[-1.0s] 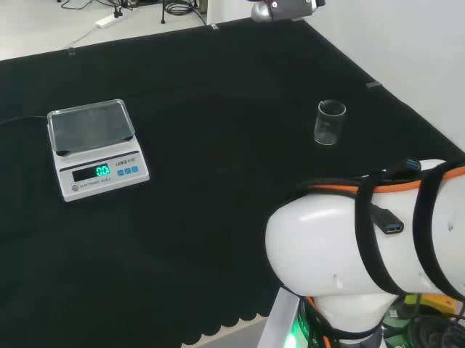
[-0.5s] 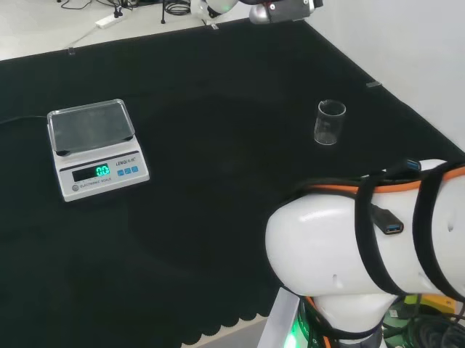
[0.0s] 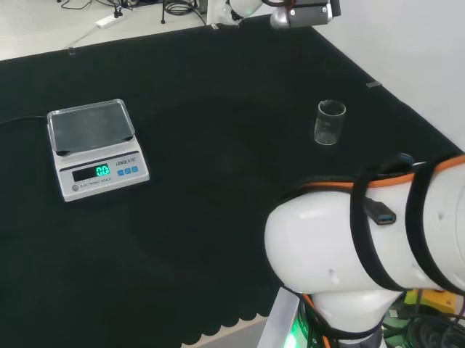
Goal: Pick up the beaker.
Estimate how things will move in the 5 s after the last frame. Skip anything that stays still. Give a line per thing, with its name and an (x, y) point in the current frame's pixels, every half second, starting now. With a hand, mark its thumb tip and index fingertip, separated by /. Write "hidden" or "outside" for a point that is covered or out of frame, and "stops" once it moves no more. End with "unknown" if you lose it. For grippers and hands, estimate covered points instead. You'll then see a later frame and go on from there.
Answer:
clear glass beaker: (330, 123) (330, 123) (330, 123) (330, 123) (330, 123) (330, 123) hidden hidden hidden hidden (312, 122)
white robot hand: (220, 18)/(257, 0) (232, 42)/(267, 4) (256, 57)/(288, 20) (275, 72)/(305, 39) (285, 94)/(313, 61) (289, 111)/(315, 78) (293, 111)/(319, 79) (305, 115)/(332, 87) (309, 127)/(334, 100) (311, 134)/(331, 111) (303, 133)/(319, 110)

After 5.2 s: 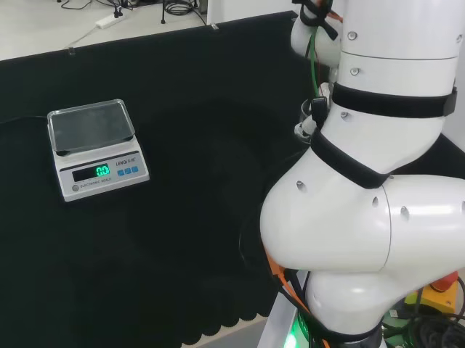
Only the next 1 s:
clear glass beaker: (312, 122) (307, 106) (283, 88)
white robot hand: (299, 132)/(315, 109) (295, 118)/(309, 93) (270, 100)/(284, 74)

